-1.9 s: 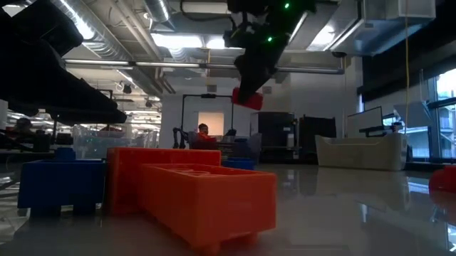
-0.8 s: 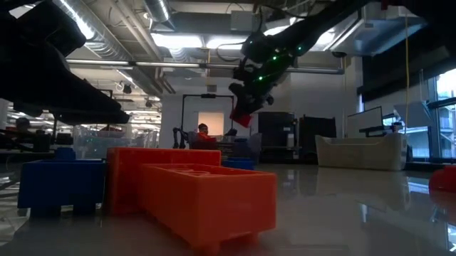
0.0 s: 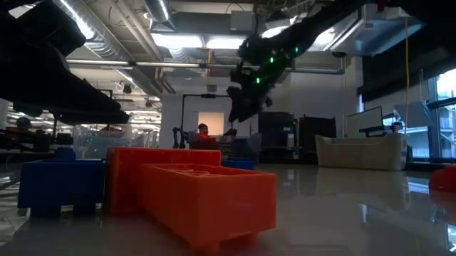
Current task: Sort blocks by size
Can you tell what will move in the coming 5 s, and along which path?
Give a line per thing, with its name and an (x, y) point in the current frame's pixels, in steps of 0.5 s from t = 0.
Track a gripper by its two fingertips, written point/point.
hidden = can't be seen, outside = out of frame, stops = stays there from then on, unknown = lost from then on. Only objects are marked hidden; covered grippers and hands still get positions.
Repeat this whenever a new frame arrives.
long orange block: (207, 204) (207, 204) (207, 204) (207, 204) (207, 204) (235, 197) (263, 190) (291, 183) (291, 183) (292, 183) (290, 167)
robot's right gripper: (229, 118)/(239, 118) (223, 73)/(229, 79) (232, 32)/(234, 53) outside/(205, 46) (198, 91)/(197, 139) (250, 174)/(232, 174) (276, 122)/(267, 126) (249, 105)/(274, 121) (256, 159)/(283, 163) (272, 202)/(291, 194) (287, 181)/(289, 173)

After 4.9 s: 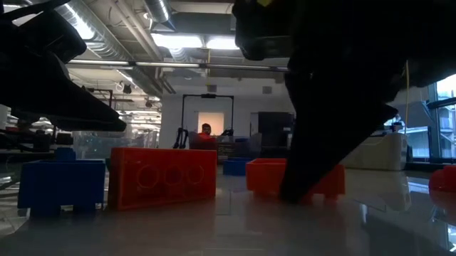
long orange block: (295, 179) (269, 117) (259, 116) (248, 115) hidden hidden hidden hidden hidden hidden hidden
long orange block: (162, 178) (162, 178) (162, 178) (162, 178) (162, 178) (162, 178) (162, 178) (162, 178) (162, 178) (174, 182) (179, 185)
robot's left gripper: (125, 128)/(118, 121) (125, 128)/(118, 121) (125, 128)/(118, 121) (126, 128)/(118, 122) (126, 128)/(118, 122) (126, 128)/(118, 122) (126, 128)/(118, 121) (132, 118)/(123, 109) (137, 101)/(118, 90) (135, 107)/(117, 96) (136, 105)/(118, 94)
robot's right gripper: (285, 194)/(289, 185) (266, 125)/(269, 120) (249, 118)/(253, 114) (238, 115)/(243, 114) (237, 117)/(247, 118) (227, 100)/(239, 104) (197, 46)/(197, 66) (186, 58)/(179, 86) (156, 124)/(157, 126) (189, 183)/(173, 166) (203, 220)/(191, 190)

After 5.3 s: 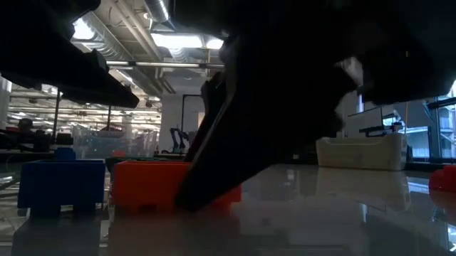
long orange block: (177, 186) (200, 128) (223, 70) (233, 89) (233, 115) (228, 134) (224, 140) stops
robot's left gripper: (137, 104)/(120, 93) (137, 103)/(120, 93) (160, 106)/(153, 100) (182, 114)/(184, 112) (182, 115)/(184, 114) (182, 115)/(184, 114) (184, 112)/(185, 109) (181, 99)/(177, 88) (182, 84)/(172, 66) stops
robot's right gripper: (181, 203)/(180, 188) (213, 106)/(207, 111) (230, 50)/(232, 51) (235, 92)/(239, 92) (231, 122)/(236, 122) (227, 122)/(237, 124) (260, 69)/(268, 76) (348, 54)/(345, 64) outside/(447, 88) outside outside

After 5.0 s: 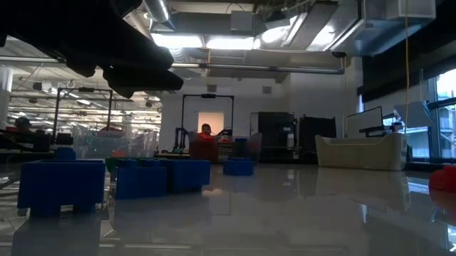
dark blue block: hidden hidden hidden hidden hidden (264, 52) (247, 88) (250, 120) (252, 131) (253, 137) (253, 137)
robot's left gripper: (181, 85)/(171, 67) (181, 85)/(171, 68) (181, 86)/(170, 69) (181, 86)/(171, 68) (183, 87)/(175, 70) (183, 87)/(174, 71) (183, 87)/(174, 71) (184, 91)/(175, 77) stops
robot's right gripper: outside outside outside outside (370, 9)/(364, 18) (251, 65)/(254, 66) (240, 89)/(244, 90) (243, 126)/(248, 128) (240, 121)/(251, 127) (265, 49)/(273, 60) (359, 27)/(359, 50)

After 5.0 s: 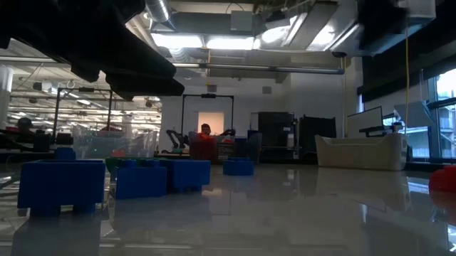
long orange block: hidden hidden hidden hidden hidden hidden hidden hidden hidden (427, 16) (325, 45)
robot's right gripper: (359, 27)/(359, 50) outside outside outside outside outside outside outside outside outside (272, 50)/(277, 56)

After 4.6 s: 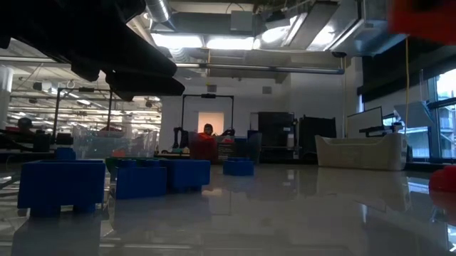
long orange block: (427, 16) (299, 52) (239, 87) (235, 113) (231, 128) (225, 138) stops
robot's left gripper: (183, 91)/(175, 75) (181, 94)/(173, 80) (180, 98)/(172, 85) (181, 98)/(172, 86) (181, 97)/(172, 86) (181, 97)/(172, 86) (191, 75)/(182, 57) (213, 41)/(206, 17) (222, 58)/(218, 37) (240, 61)/(239, 43) (240, 61)/(239, 43)
robot's right gripper: (420, 15)/(417, 38) (255, 55)/(261, 60) (227, 81)/(233, 82) (226, 113)/(233, 116) (227, 115)/(238, 120) (239, 66)/(249, 77) (348, 14)/(346, 43) outside outside outside outside

